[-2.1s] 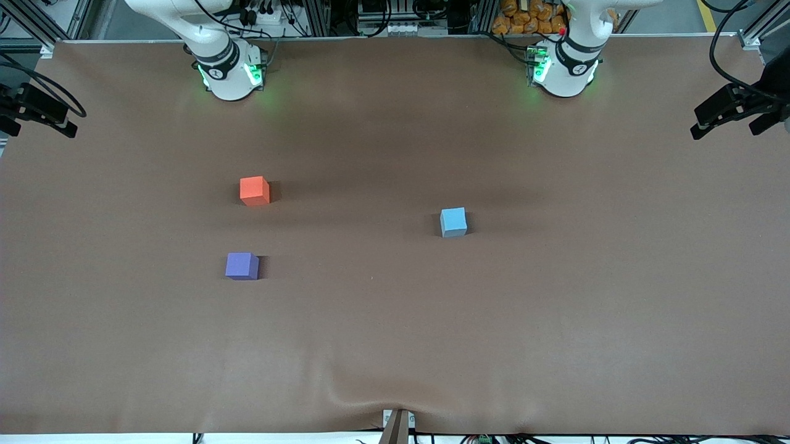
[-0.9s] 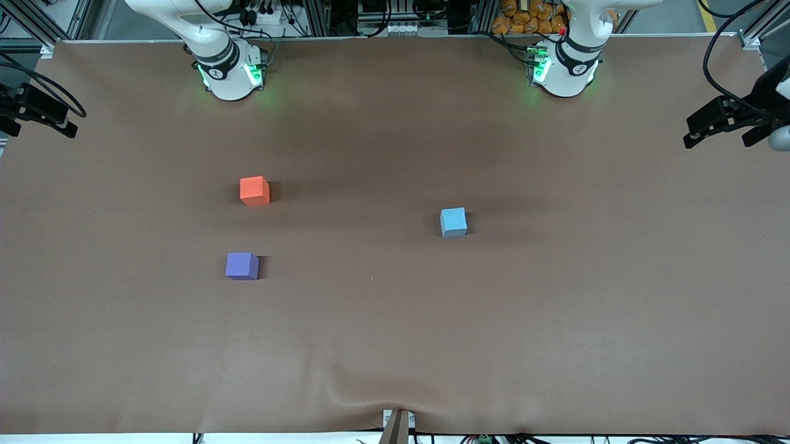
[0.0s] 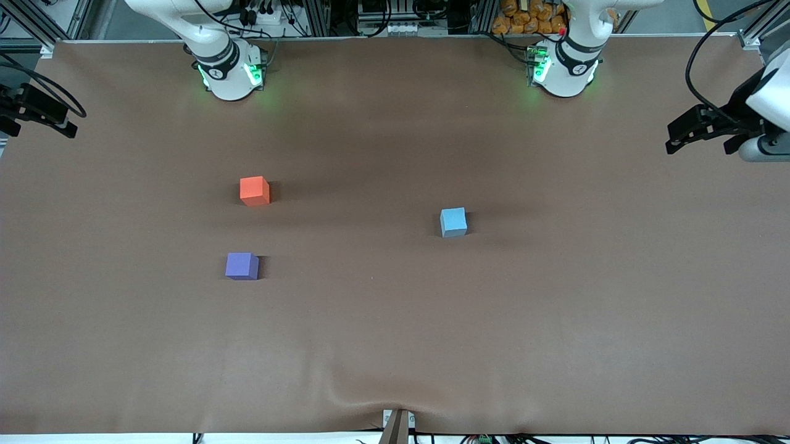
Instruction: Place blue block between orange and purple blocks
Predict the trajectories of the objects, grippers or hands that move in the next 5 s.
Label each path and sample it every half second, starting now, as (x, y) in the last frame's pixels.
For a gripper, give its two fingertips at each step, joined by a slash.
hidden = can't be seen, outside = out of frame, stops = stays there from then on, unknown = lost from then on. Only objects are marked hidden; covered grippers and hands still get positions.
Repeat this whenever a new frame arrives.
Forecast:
robot's left gripper: (670, 150)/(723, 149) (666, 151)/(720, 151) (668, 152)/(721, 152) (652, 163)/(704, 164) (518, 200)/(562, 204) (481, 213)/(521, 211) (447, 223)/(481, 214) (442, 229)/(473, 220) (438, 225)/(466, 217) (429, 222)/(447, 219) (364, 212)/(382, 213)

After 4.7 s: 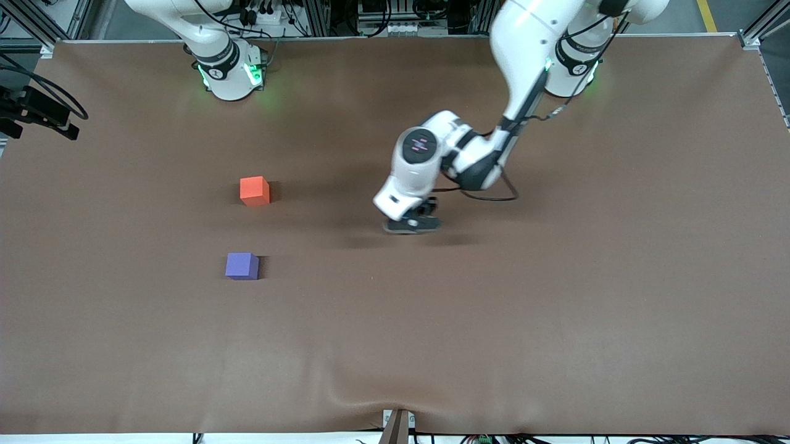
blue block: hidden hidden (349, 222) (349, 222) (349, 222) (349, 222) (349, 222) (325, 227) (291, 235) (241, 230) (236, 226)
robot's left gripper: (394, 216)/(412, 215) (348, 214)/(366, 216) (334, 216)/(363, 219) (400, 234)/(442, 229) (545, 227)/(592, 218) (627, 210)/(675, 203) (634, 193)/(683, 189) (660, 183)/(709, 180) (674, 177)/(724, 172) stops
robot's right gripper: (23, 134)/(76, 135) (39, 142)/(90, 142) (154, 194)/(195, 187) (269, 223)/(306, 217) (321, 225)/(354, 228) (327, 221)/(360, 223) (337, 220)/(368, 221) (337, 226)/(355, 227) (292, 237)/(311, 238) (224, 228)/(244, 229) (225, 224)/(244, 224)

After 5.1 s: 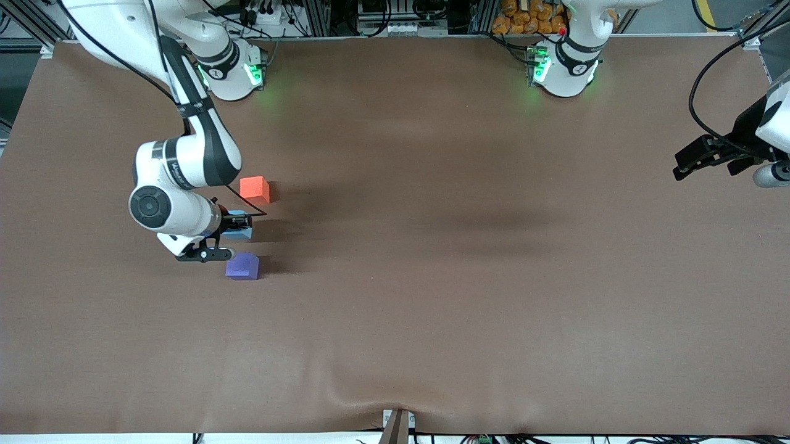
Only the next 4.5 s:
robot's left gripper: (678, 176)/(728, 171) (679, 176)/(729, 171) (685, 176)/(734, 170) (686, 176)/(736, 170) (686, 176)/(736, 170) (686, 176)/(736, 170) (686, 176)/(736, 170) (681, 175)/(731, 170) (682, 167)/(732, 162) (677, 151)/(729, 147)
robot's right gripper: (226, 225)/(245, 225) (231, 228)/(249, 228) (236, 230)/(253, 230) (231, 230)/(258, 229) (221, 228)/(254, 227) (165, 217)/(203, 218) (85, 184)/(126, 183) (69, 160)/(114, 158) (52, 146)/(103, 143) (34, 136)/(88, 133)

